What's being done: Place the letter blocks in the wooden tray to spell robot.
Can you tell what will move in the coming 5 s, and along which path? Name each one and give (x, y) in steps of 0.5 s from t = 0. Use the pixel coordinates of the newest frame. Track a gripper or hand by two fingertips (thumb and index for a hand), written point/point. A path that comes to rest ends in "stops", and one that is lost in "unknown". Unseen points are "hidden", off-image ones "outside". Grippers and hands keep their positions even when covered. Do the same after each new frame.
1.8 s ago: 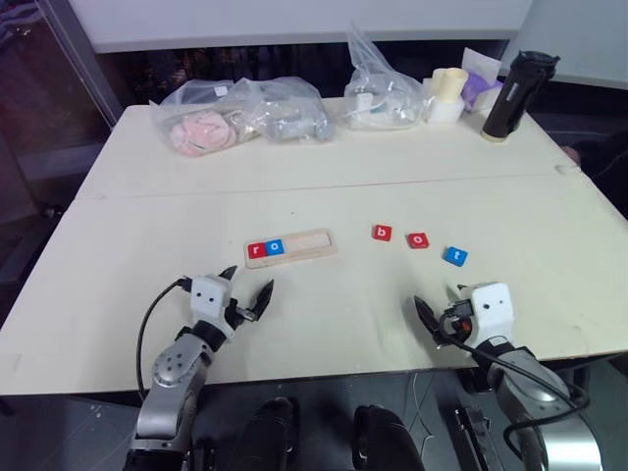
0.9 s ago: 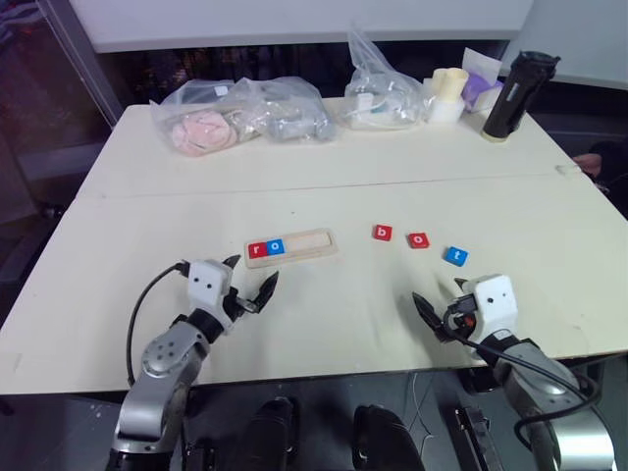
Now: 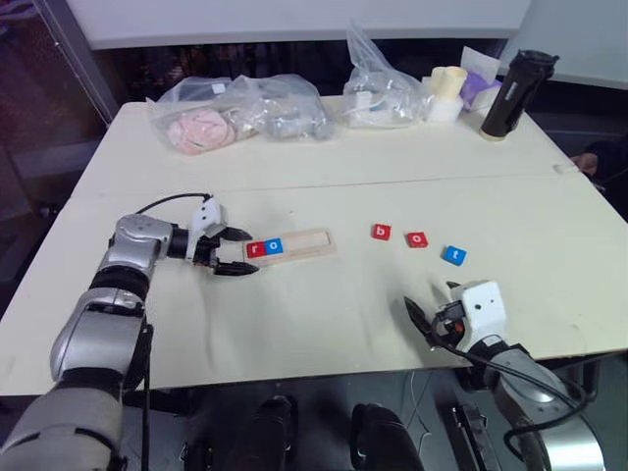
wooden tray: (289, 247) (290, 247) (292, 247) (300, 251) (335, 266) (357, 289) (360, 293) (358, 297) (352, 296) (347, 294) (344, 293)
red letter r block: (255, 249) (257, 248) (260, 249) (268, 252) (301, 261) (321, 283) (324, 291) (322, 294) (315, 294) (309, 294) (306, 293)
blue letter o block: (273, 246) (276, 245) (278, 246) (286, 249) (320, 262) (340, 284) (343, 290) (341, 293) (335, 292) (329, 291) (326, 290)
red letter b block: (381, 232) (383, 232) (383, 232) (385, 233) (386, 234) (386, 235) (384, 235) (382, 235) (374, 233) (366, 230) (364, 229)
blue letter t block: (453, 255) (455, 256) (455, 256) (457, 257) (458, 258) (458, 259) (456, 259) (454, 259) (447, 254) (440, 249) (437, 248)
left gripper: (253, 237)/(260, 269) (257, 236)/(263, 269) (258, 238)/(265, 268) (266, 240)/(272, 270) (302, 249)/(302, 281) (320, 271)/(322, 305) (321, 279)/(328, 314) (319, 279)/(325, 322) (294, 276)/(303, 318) (269, 273)/(281, 314) (257, 270)/(271, 310)
right gripper: (403, 296)/(446, 282) (406, 295)/(450, 282) (406, 297)/(450, 283) (406, 295)/(449, 280) (401, 293)/(444, 278) (396, 292)/(438, 276) (394, 292)/(436, 276) (395, 290)/(437, 274) (374, 265)/(413, 250) (353, 239)/(390, 227) (351, 229)/(378, 222)
human hand: (572, 158)/(579, 169) (575, 161)/(581, 173) (574, 163)/(579, 175) (574, 165)/(579, 176) (573, 163)/(579, 176) (574, 163)/(580, 176) (572, 160)/(579, 174) (569, 160)/(577, 173) (559, 154)/(568, 167) (549, 148)/(559, 160) (544, 146)/(554, 158)

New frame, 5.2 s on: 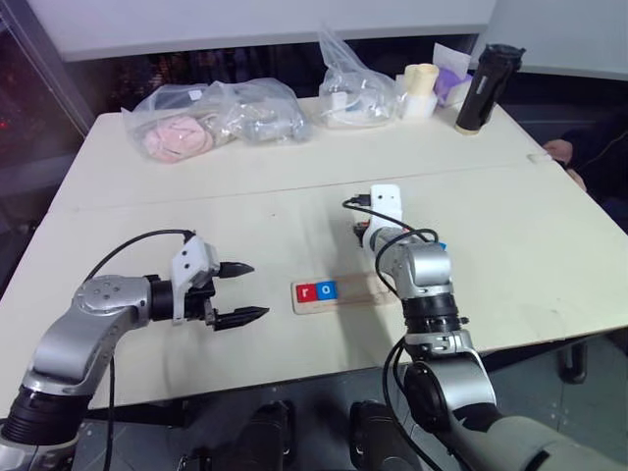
red letter b block: (365, 229) (418, 233) (444, 287) (433, 286) (431, 287) (434, 288) (396, 270) (359, 287) (357, 286) stops
left gripper: (255, 269)/(270, 309) (266, 268)/(280, 309) (277, 266)/(286, 310) (280, 263)/(289, 308) (279, 257)/(286, 301) (279, 257)/(286, 301) (277, 259)/(285, 305) (278, 262)/(286, 310) (278, 265)/(286, 312) stops
right gripper: (355, 229)/(376, 225) (404, 236)/(428, 229) (432, 289)/(454, 282) (414, 280)/(444, 257) (426, 307)/(440, 268) (422, 304)/(436, 271) (390, 282)/(393, 257) (357, 298)/(353, 275) (355, 296)/(351, 274) (348, 304)/(346, 272) (353, 279)/(361, 244)
human hand: (544, 146)/(553, 158) (551, 146)/(561, 159) (548, 146)/(559, 159) (551, 145)/(561, 158) (549, 147)/(560, 159) (553, 148)/(564, 161) stops

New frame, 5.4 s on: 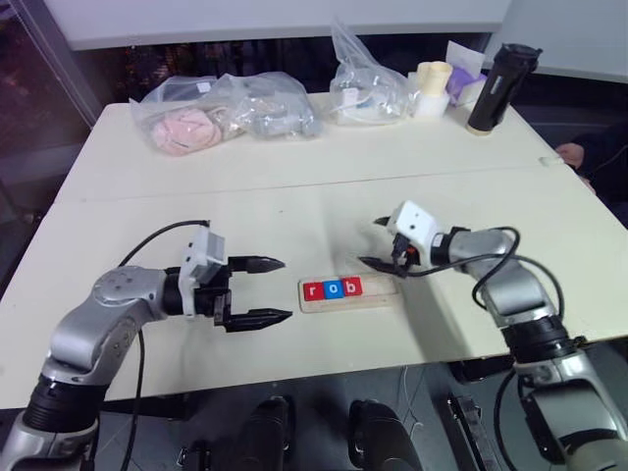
red letter o block: hidden hidden hidden hidden hidden (409, 236) (424, 237) (443, 294) stops
right gripper: (357, 258)/(373, 222) (347, 270)/(361, 232) (345, 271)/(357, 232) (353, 248)/(372, 212) (373, 236)/(402, 211) (393, 237)/(423, 225) (413, 242)/(435, 234) (431, 297)/(454, 289) (415, 294)/(446, 263) (428, 301)/(445, 274) (442, 308)/(443, 285)

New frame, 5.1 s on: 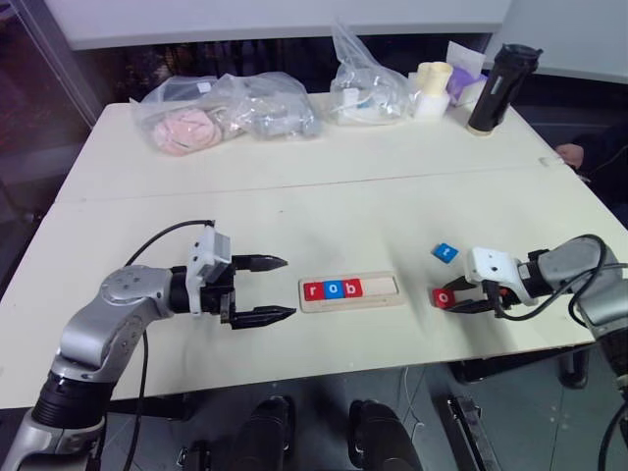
red letter o block: (444, 298) (380, 286) (377, 286) (372, 285) (373, 286) (373, 286) (372, 286) (371, 285) (371, 284) stops
right gripper: (444, 309)/(443, 287) (382, 297)/(378, 275) (379, 296)/(375, 275) (375, 295)/(370, 274) (375, 296)/(370, 275) (375, 296)/(370, 275) (374, 297)/(367, 266) (373, 294)/(365, 257) (378, 282)/(377, 244) (410, 231)/(446, 209) (413, 239)/(451, 234)

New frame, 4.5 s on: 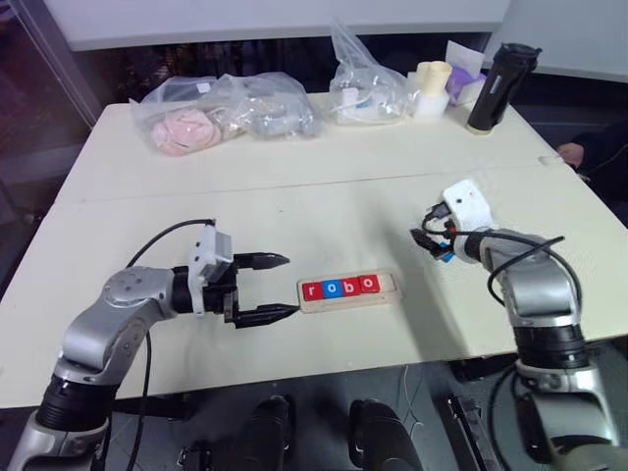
blue letter t block: (444, 252) (440, 250) (437, 248) hidden (418, 276) (422, 281) (423, 285) (424, 285) (418, 284) (394, 281) (391, 282)
right gripper: (410, 231)/(446, 209) (413, 239)/(451, 234) (421, 241)/(451, 250) (421, 246)/(445, 250) (408, 282)/(430, 268) (413, 292)/(435, 265) (422, 298)/(441, 258) (426, 303)/(422, 263) (421, 295)/(414, 272) (397, 292)/(391, 268) (393, 297)/(386, 266)
human hand: (557, 149)/(566, 162) (552, 148)/(562, 161) (547, 146)/(557, 159) (543, 144)/(553, 157) (549, 146)/(560, 159) (554, 145)/(564, 158) (551, 142)/(560, 155) (553, 144)/(563, 157) stops

